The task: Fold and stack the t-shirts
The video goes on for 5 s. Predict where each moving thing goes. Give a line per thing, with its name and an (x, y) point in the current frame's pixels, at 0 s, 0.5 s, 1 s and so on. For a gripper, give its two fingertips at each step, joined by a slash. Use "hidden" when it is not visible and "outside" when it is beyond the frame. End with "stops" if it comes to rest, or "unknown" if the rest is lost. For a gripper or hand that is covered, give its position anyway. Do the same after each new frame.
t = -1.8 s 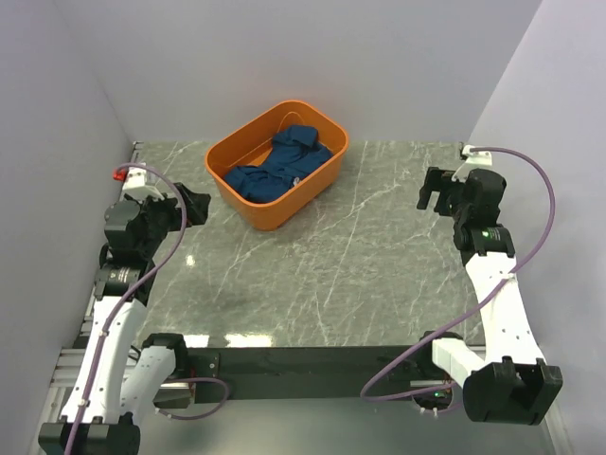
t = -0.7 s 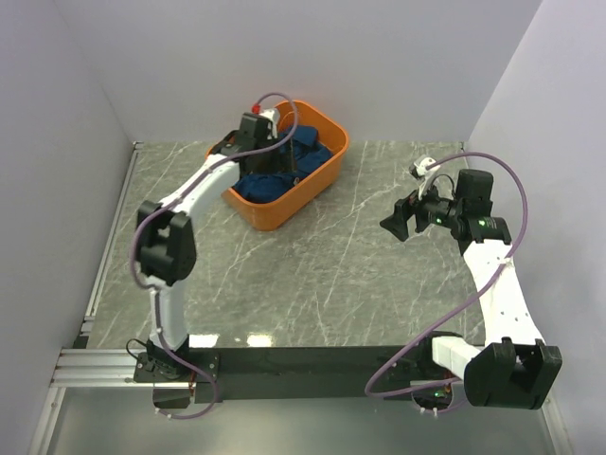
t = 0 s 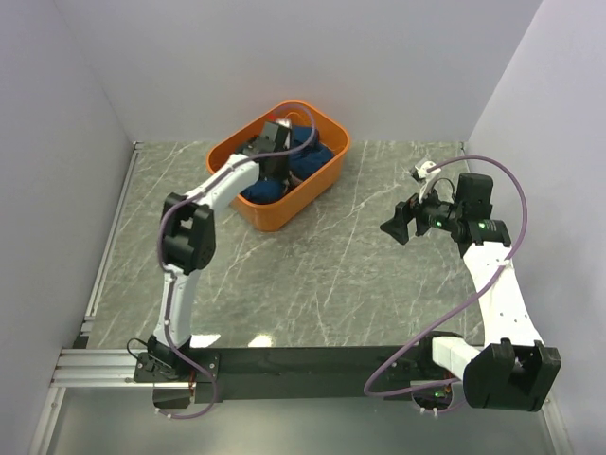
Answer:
blue printed t-shirt: (280, 166) (292, 147) (345, 172) (351, 230) (356, 277) (354, 276) stops
orange plastic basket: (277, 165) (277, 165) (277, 165) (277, 165) (277, 165) (277, 165) (277, 165) (271, 167) (226, 177) (159, 183) (154, 175)
robot's left gripper: (284, 177)/(284, 177) (304, 94)/(304, 94) (358, 119)/(358, 119) (394, 132)/(394, 132) (326, 228)/(348, 241) (254, 182)/(287, 187) (297, 162)/(319, 178) (298, 185)/(306, 190) (270, 201)/(271, 202) (208, 182)/(209, 182) (199, 169)/(200, 169)
robot's right gripper: (381, 225)/(401, 207) (384, 222)/(404, 204) (406, 204)/(432, 192) (417, 200)/(446, 191) (417, 202)/(446, 191) (384, 228)/(404, 214) (382, 230)/(401, 216) stops

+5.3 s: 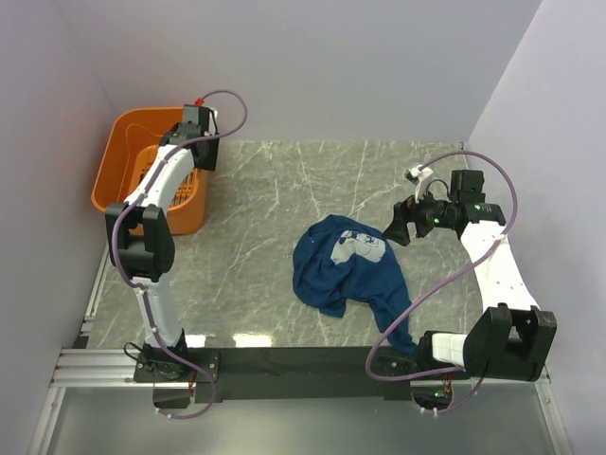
blue printed t-shirt: (352, 274) (352, 274) (352, 274) (352, 274) (352, 274) (350, 271) (336, 257) (320, 250) (324, 262) stops
robot's left gripper: (191, 163)/(207, 166) (207, 146)/(236, 150) (314, 202)/(329, 206) (325, 208)/(339, 210) (336, 218)/(336, 218) (322, 203)/(322, 203) (284, 188)/(284, 188) (257, 191)/(257, 191) (250, 249)/(250, 249) (247, 253)/(248, 253) (238, 231)/(257, 226)
robot's right gripper: (384, 233)/(402, 219) (384, 249)/(399, 236) (383, 246)/(399, 236) (383, 253)/(399, 244) (382, 254)/(397, 245) (377, 261)/(386, 254) (378, 226)/(378, 226) (391, 308)/(389, 303) (373, 254)/(378, 246) (357, 239)/(362, 234) (357, 237)/(358, 236)

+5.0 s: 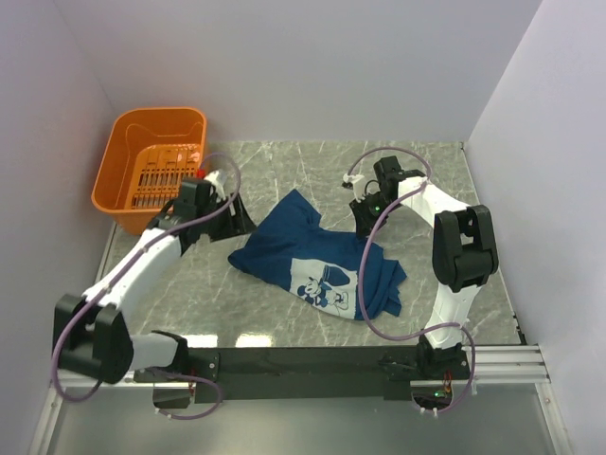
blue printed t-shirt: (320, 262) (320, 262) (320, 262) (320, 261) (321, 249) (328, 183) (343, 146) (342, 207) (342, 267) (342, 276) (341, 277)
robot's left gripper: (237, 233)/(256, 229) (256, 216)/(271, 214) (268, 216)/(282, 215) (282, 202)/(290, 201) (283, 197)/(283, 197) (262, 100)/(262, 100) (221, 47)/(221, 47) (174, 24)/(174, 24) (255, 174)/(255, 174) (258, 164)/(258, 164) (260, 167)/(260, 167)
robot's right gripper: (357, 237)/(358, 236) (357, 237)/(357, 237) (356, 238)/(356, 238) (356, 237)/(356, 237) (365, 224)/(365, 224) (390, 149)/(390, 149) (462, 69)/(462, 69) (475, 86)/(475, 86) (352, 222)/(357, 216) (399, 195)/(411, 190) (405, 195)/(417, 193)

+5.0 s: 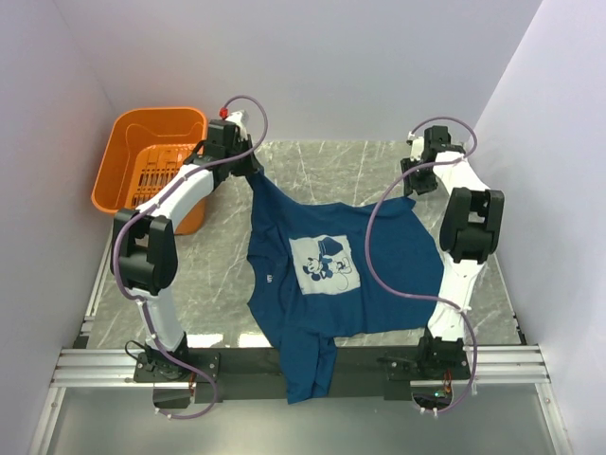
blue printed t-shirt: (341, 277) (341, 276) (340, 258) (339, 239) (339, 235) (339, 235) (339, 235) (339, 239) (339, 258) (341, 280) (342, 285)
robot's left gripper: (261, 167)/(261, 167) (263, 161)/(263, 161) (266, 131)/(266, 131) (251, 126)/(276, 120) (253, 240)/(275, 232) (254, 283)/(270, 271) (264, 280)/(264, 280) (262, 286)/(262, 286) (253, 308)/(253, 308) (240, 330)/(240, 330) (234, 292)/(257, 277)
robot's right gripper: (405, 195)/(417, 194) (408, 203)/(408, 203) (425, 158)/(425, 158) (416, 163)/(437, 159) (443, 258)/(458, 250) (442, 275)/(457, 269) (444, 275)/(459, 271) (453, 276)/(454, 275) (466, 296)/(466, 296) (474, 329)/(474, 329) (459, 281)/(468, 278)

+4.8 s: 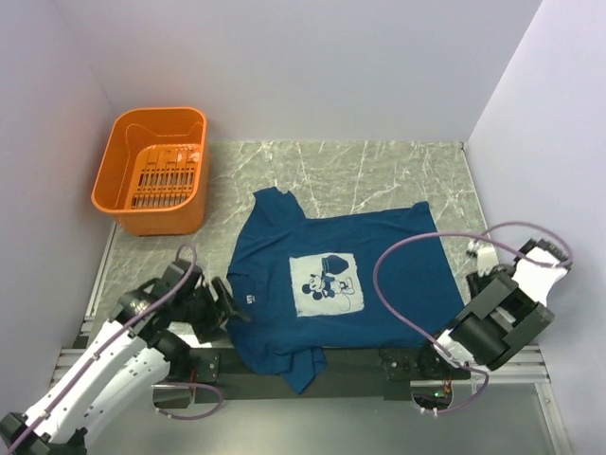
robot's left gripper: (230, 334)/(248, 318) (242, 222)/(264, 212) (256, 190)/(272, 184) (251, 200)/(265, 195) (277, 199)/(277, 199) (292, 239)/(312, 248) (287, 225)/(303, 227) (295, 224)/(308, 225) (304, 227)/(304, 227) (331, 222)/(343, 227) (307, 224)/(322, 231)
robot's right gripper: (471, 316)/(480, 313) (427, 234)/(436, 233) (413, 217)/(421, 217) (411, 215)/(419, 216) (407, 221)/(415, 222) (407, 225)/(415, 225) (407, 227)/(414, 228) stops

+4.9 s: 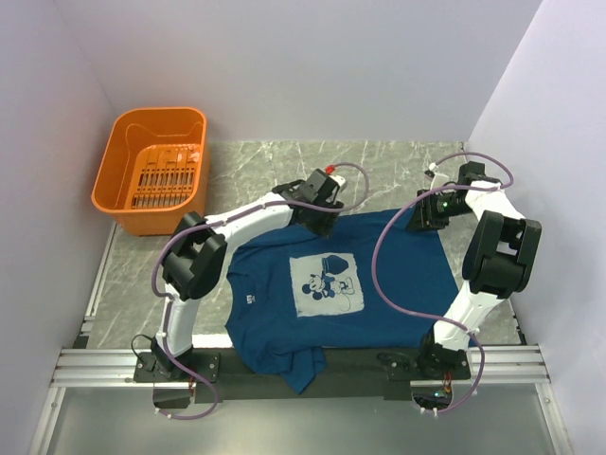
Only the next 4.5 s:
blue printed t-shirt: (344, 289) (344, 289) (344, 289) (344, 289) (344, 288) (344, 288) (344, 287) (344, 284) (341, 253) (335, 194)
robot's left gripper: (313, 227)/(328, 234) (308, 225)/(320, 231) (311, 229)/(321, 234) (317, 229)/(317, 229) (306, 203)/(306, 203) (305, 203)/(305, 203) (303, 202)/(303, 202) (300, 200)/(300, 200) (272, 162)/(272, 162) (241, 111)/(241, 111)
robot's right gripper: (406, 229)/(414, 230) (406, 231)/(414, 232) (406, 231)/(414, 232) (410, 226)/(418, 227) (425, 194)/(434, 194) (424, 201)/(432, 201) (418, 207)/(425, 207) (421, 203)/(421, 203) (427, 175)/(427, 175) (445, 136)/(445, 136)

